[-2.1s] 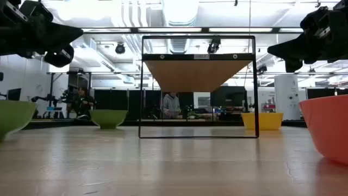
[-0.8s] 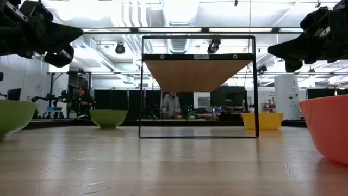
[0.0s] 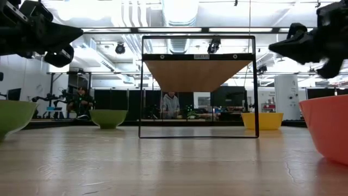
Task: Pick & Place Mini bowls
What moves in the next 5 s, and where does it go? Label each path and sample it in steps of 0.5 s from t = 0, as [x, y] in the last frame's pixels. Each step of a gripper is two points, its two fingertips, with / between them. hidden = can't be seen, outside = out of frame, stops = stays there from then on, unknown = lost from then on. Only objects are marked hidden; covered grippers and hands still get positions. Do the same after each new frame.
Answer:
robot's left gripper: [79, 32]/[79, 32] [79, 32]/[79, 32] [79, 32]/[79, 32] [78, 20]/[78, 20] [77, 6]/[77, 6] [92, 26]/[91, 20] [101, 37]/[105, 27] [113, 63]/[116, 62] [114, 88]/[115, 91] [113, 105]/[114, 109] [111, 114]/[111, 118]
robot's right gripper: [272, 46]/[272, 46] [266, 44]/[266, 44] [267, 33]/[267, 33] [268, 21]/[268, 21] [269, 51]/[269, 51] [264, 66]/[264, 66] [261, 65]/[261, 65] [259, 63]/[259, 63] stops

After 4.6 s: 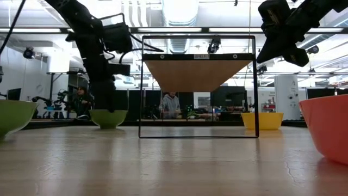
small green bowl: [109, 119] [109, 111] [108, 104] [127, 82] [159, 49] hidden hidden hidden hidden hidden hidden
robot's left gripper: [114, 106]/[114, 110] [111, 115]/[111, 119] [110, 112]/[110, 112] [130, 66]/[130, 66] [164, 44]/[164, 44] [180, 64]/[180, 64] [186, 67]/[186, 67] [187, 70]/[187, 70] [185, 71]/[185, 71] [183, 72]/[183, 73] [186, 66]/[186, 66]

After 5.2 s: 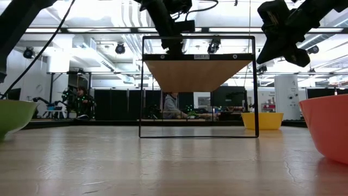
robot's left gripper: [184, 64]/[184, 64] [182, 59]/[182, 60] [159, 38]/[159, 37] [133, 12]/[133, 10] [99, 31]/[98, 29] [69, 74]/[68, 74] [72, 79]/[71, 79] [71, 79]/[70, 77] [56, 91]/[55, 90] [34, 91]/[30, 89] [23, 107]/[18, 105]

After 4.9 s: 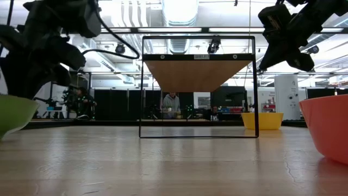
small green bowl: [12, 115] [11, 116] [9, 117] [9, 117] [9, 117] [8, 113] [5, 114] stops
robot's left gripper: [24, 105]/[19, 103] [26, 101]/[22, 100] [28, 101]/[23, 99] [26, 100]/[21, 98] [28, 101]/[24, 99] [16, 108]/[11, 106] outside [5, 95]/[0, 93] [0, 91]/outside outside [12, 93]/[12, 91]

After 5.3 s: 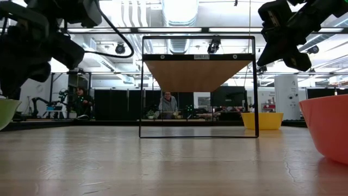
small green bowl: [4, 114] [3, 114] [3, 114] [4, 115] [9, 115] [21, 111] [69, 84] [116, 57] [157, 43] [186, 50] [185, 56]
robot's left gripper: [10, 92]/[8, 89] [7, 94]/[4, 91] [0, 101]/outside outside outside [15, 93]/[15, 93] [59, 55]/[59, 55] [109, 41]/[109, 41] [146, 44]/[146, 44] [174, 50]/[174, 50] [172, 57]/[172, 57]
robot's right gripper: [258, 64]/[258, 64] [258, 64]/[258, 64] [258, 64]/[258, 64] [258, 64]/[258, 64] [258, 64]/[258, 65] [257, 65]/[257, 65] [257, 65]/[257, 65] [248, 55]/[248, 55] stops

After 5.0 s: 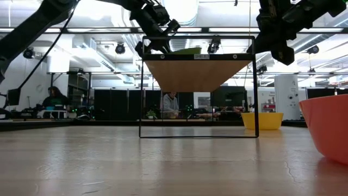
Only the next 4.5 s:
robot's left gripper: [172, 57]/[172, 57] [169, 61]/[169, 61] [171, 65]/[171, 65] [169, 66]/[173, 63] [169, 53]/[172, 50] [158, 38]/[161, 34] [138, 16]/[140, 11] [62, 12]/[59, 2] [12, 35]/outside outside

